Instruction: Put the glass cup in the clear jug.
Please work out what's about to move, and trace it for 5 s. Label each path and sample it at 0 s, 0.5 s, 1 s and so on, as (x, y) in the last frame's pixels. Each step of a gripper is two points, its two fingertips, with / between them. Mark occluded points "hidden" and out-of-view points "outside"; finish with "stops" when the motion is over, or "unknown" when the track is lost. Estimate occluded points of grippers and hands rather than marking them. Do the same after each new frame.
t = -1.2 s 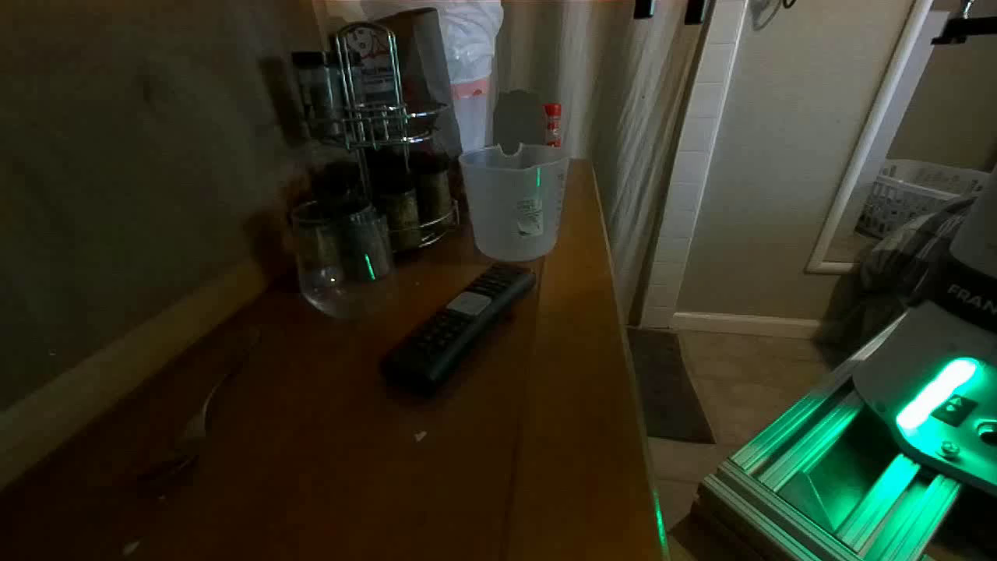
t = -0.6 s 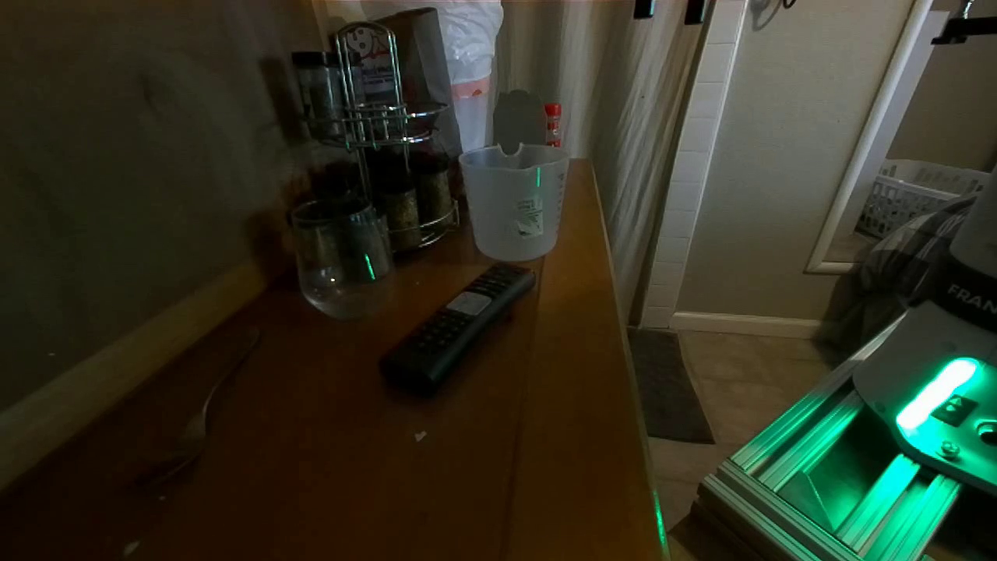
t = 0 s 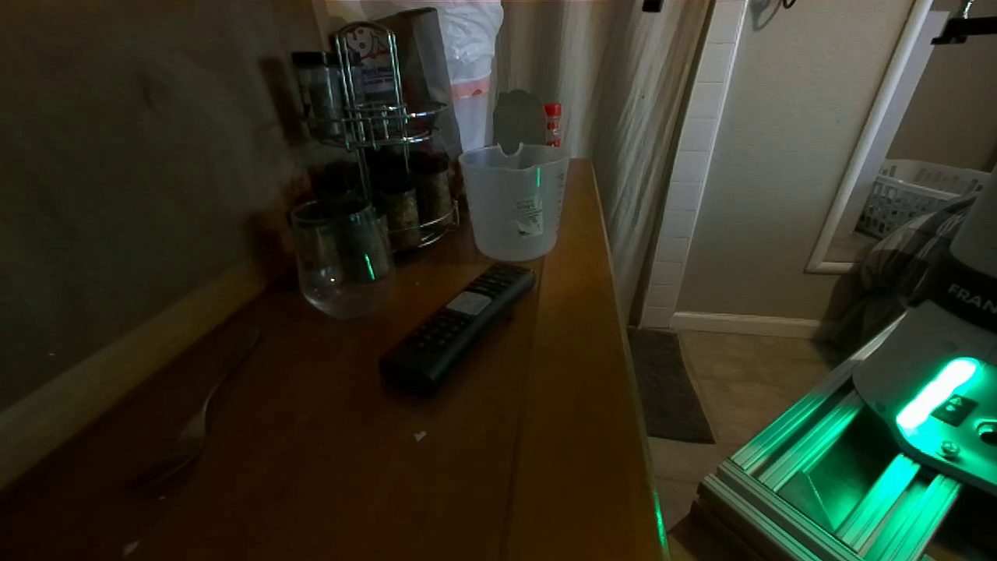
gripper: (652, 11)/outside outside outside outside (323, 47)/outside (330, 95)/(318, 50) (348, 148)/(332, 131) (341, 176)/(327, 189) (340, 206)/(331, 221) (341, 221)/(335, 238) (343, 245)/(342, 248)

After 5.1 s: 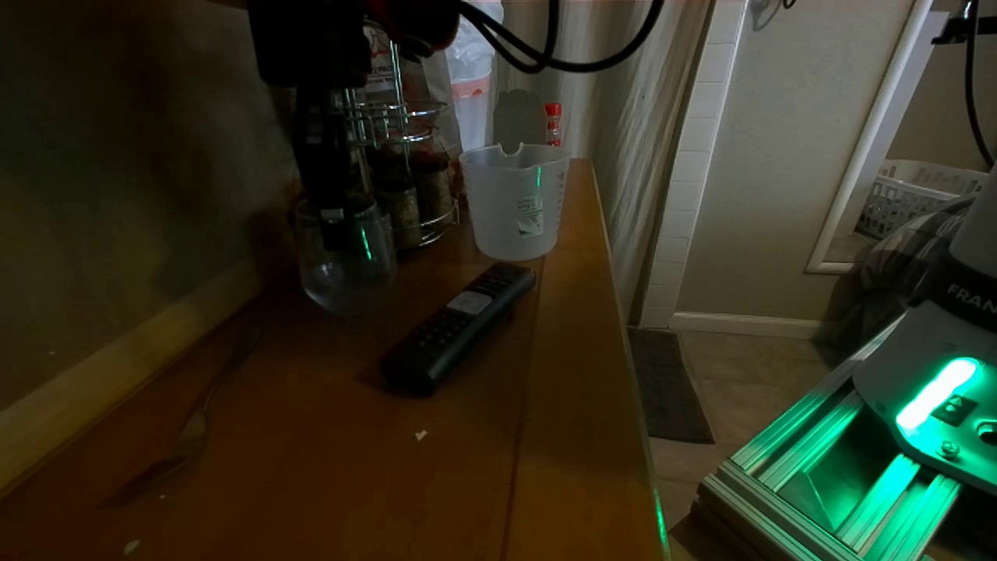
stemless glass cup: (344, 256) (337, 214) (331, 147) (368, 90) (465, 64) (491, 73) (531, 96) (530, 121) (525, 159) (523, 188) (519, 199)
gripper: (342, 246)/(341, 248) (304, 232)/(303, 233) (249, 137)/(248, 137) (386, 48)/(386, 46) (469, 9)/(470, 8) (492, 36)/(493, 35) (524, 70)/(523, 70) (520, 99)/(518, 99) (515, 141)/(513, 141) (517, 172)/(515, 173) (515, 181)/(510, 182)

